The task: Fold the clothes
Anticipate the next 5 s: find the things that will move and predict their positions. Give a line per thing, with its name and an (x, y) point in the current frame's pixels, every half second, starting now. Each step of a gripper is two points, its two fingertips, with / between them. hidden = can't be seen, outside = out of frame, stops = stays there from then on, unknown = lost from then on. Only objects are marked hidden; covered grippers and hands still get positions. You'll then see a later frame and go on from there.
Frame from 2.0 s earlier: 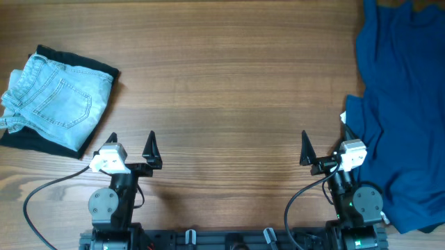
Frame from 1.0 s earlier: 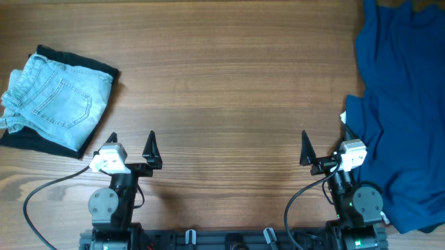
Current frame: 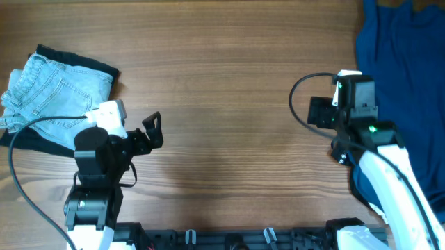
blue t-shirt: (405, 115) (405, 115) (405, 115) (403, 100) (402, 94) (369, 90) (367, 89) (366, 91) stops
robot's left gripper: (123, 119)/(156, 114) (127, 121)/(159, 116) (127, 121)/(159, 116) (127, 121)/(159, 116) (127, 121)/(159, 116) (127, 119)/(159, 115) (128, 115)/(161, 112) (168, 105)/(194, 104) (246, 131)/(267, 131) (266, 124)/(280, 123) (263, 125)/(280, 124)
robot's right gripper: (316, 105)/(349, 109) (335, 129)/(355, 137) (351, 134)/(356, 136) (370, 100)/(370, 100) (378, 67)/(379, 67) (252, 63)/(252, 63) (226, 64)/(247, 59) (344, 85)/(382, 97) (356, 92)/(391, 110) stops

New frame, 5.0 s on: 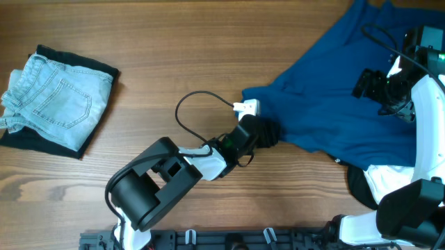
blue t-shirt: (366, 93) (361, 91) (357, 89) (356, 89) (275, 78) (253, 75) (253, 75) (253, 75) (244, 81) (239, 85) (238, 86)
white garment: (398, 139) (398, 139) (398, 139) (398, 139) (398, 139) (398, 139) (398, 139) (398, 139) (398, 139) (399, 140) (407, 142)
robot's left gripper: (263, 125)/(280, 124) (234, 94)/(234, 94) (176, 68)/(205, 58) (261, 98)/(283, 99) (170, 74)/(176, 72) (187, 127)/(215, 114) (217, 139)/(237, 129) (219, 133)/(229, 127) (187, 133)/(187, 133) (140, 126)/(140, 126) (140, 126)/(140, 126)
robot's right gripper: (356, 94)/(391, 112) (355, 95)/(390, 112) (355, 95)/(390, 112) (355, 95)/(390, 112) (355, 95)/(390, 112) (355, 95)/(390, 112) (355, 96)/(390, 113) (355, 96)/(390, 113) (352, 96)/(387, 113) (333, 110)/(354, 121) (353, 142)/(373, 157)

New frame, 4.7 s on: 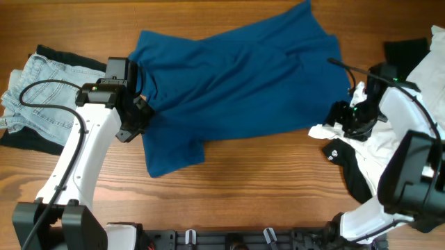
blue t-shirt: (238, 86) (238, 86) (238, 86) (238, 86) (241, 82) (256, 93) (253, 72) (234, 21) (233, 35) (242, 82) (243, 87)
white garment: (399, 140) (412, 143) stops
black garment: (389, 156) (401, 157) stops
robot's left gripper: (140, 126)/(140, 126) (140, 127)/(140, 126) (140, 127)/(140, 127) (140, 127)/(140, 127) (139, 128)/(139, 128) (77, 75)/(77, 75) (77, 43)/(77, 43) outside (132, 90)/(132, 90) (150, 148)/(150, 148) (146, 142)/(146, 142)
robot's right gripper: (325, 125)/(344, 135) (381, 156)/(399, 177) (358, 107)/(379, 128) (342, 113)/(357, 132) (352, 116)/(352, 117) (441, 52)/(441, 52) (439, 27)/(440, 27) outside (385, 73)/(385, 74) (378, 128)/(378, 129) (383, 130)/(383, 130)

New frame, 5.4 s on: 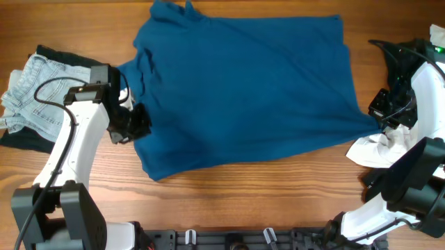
blue t-shirt: (242, 88) (241, 89) (241, 89) (241, 85) (241, 79) (242, 73) (241, 69) stops
robot's left gripper: (146, 133)/(149, 132) (146, 178)/(162, 168) (161, 176)/(161, 176) (148, 135)/(149, 135) (142, 96)/(142, 96) (141, 96)/(142, 96) (143, 106)/(152, 95) (178, 122)/(196, 115) (189, 123)/(199, 123) (177, 72)/(186, 71) (156, 99)/(176, 95)
robot's right gripper: (383, 129)/(383, 129) (383, 127)/(383, 127) (383, 127)/(383, 127) (377, 119)/(377, 119) (379, 95)/(379, 95) (365, 86)/(365, 86) (352, 88)/(366, 95) (345, 108)/(352, 111) stops

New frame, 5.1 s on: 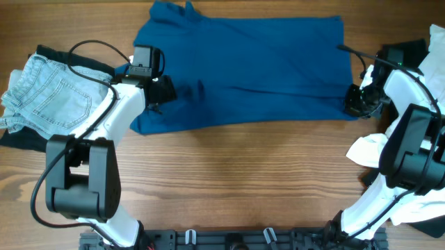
blue t-shirt: (239, 69) (239, 69) (239, 69) (239, 69) (239, 69) (244, 76) (250, 85) (250, 85) (250, 85) (250, 85) (244, 92)
robot's left gripper: (151, 97)/(170, 92) (151, 101)/(171, 95) (151, 103)/(171, 96) (151, 103)/(171, 96) (151, 107)/(170, 100) (148, 118)/(169, 112) (147, 116)/(168, 110) (147, 117)/(168, 110) (138, 91)/(163, 83) (128, 125)/(151, 115) (139, 127)/(140, 127)
robot's right gripper: (346, 111)/(351, 113) (350, 94)/(361, 99) (356, 93)/(367, 98) (354, 91)/(355, 91) (352, 90)/(355, 91) (346, 110)/(348, 111) (355, 128)/(366, 135) (356, 106)/(366, 114) (359, 95)/(370, 103) (338, 94)/(351, 100) (337, 96)/(351, 102)

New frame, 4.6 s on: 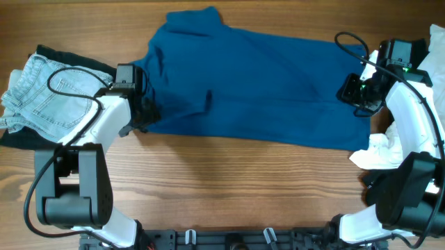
blue t-shirt: (250, 85) (242, 93) (237, 97) (236, 97) (236, 97) (236, 97) (236, 99) (236, 99) (236, 99) (237, 105) (237, 113)
robot's left gripper: (129, 126)/(152, 117) (138, 135)/(138, 135) (119, 146)/(139, 137) (129, 60)/(156, 53) (138, 45)/(162, 41) (157, 45)/(165, 44) (161, 39)/(162, 38) (161, 44)/(161, 44) (160, 48)/(161, 48) (155, 46)/(156, 46) (145, 83)/(145, 83)
robot's right gripper: (338, 95)/(351, 101) (338, 96)/(351, 102) (338, 101)/(353, 107) (338, 101)/(354, 108) (338, 102)/(354, 109) (338, 103)/(353, 111) (351, 67)/(366, 73) (327, 41)/(340, 48) (334, 43)/(338, 46) (338, 55)/(338, 56) (360, 80)/(360, 80)

